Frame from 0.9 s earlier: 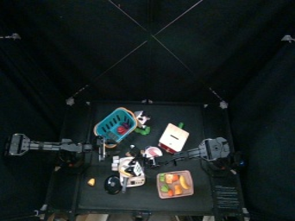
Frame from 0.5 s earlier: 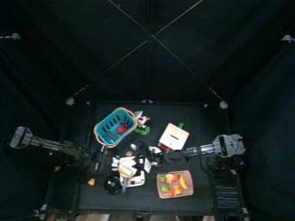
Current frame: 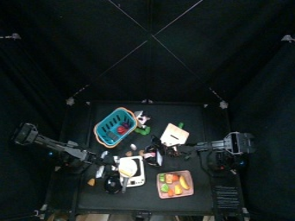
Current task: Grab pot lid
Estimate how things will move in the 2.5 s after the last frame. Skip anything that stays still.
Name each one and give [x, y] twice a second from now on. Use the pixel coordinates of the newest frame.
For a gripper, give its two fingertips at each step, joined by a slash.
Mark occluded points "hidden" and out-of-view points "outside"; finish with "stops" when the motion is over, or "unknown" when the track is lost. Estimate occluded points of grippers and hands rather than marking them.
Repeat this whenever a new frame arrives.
robot's left gripper: [118, 166]/[115, 177] [114, 180]/[110, 190] [114, 178]/[111, 188] [114, 181]/[111, 192] [116, 183]/[113, 193] [115, 184]/[113, 192]

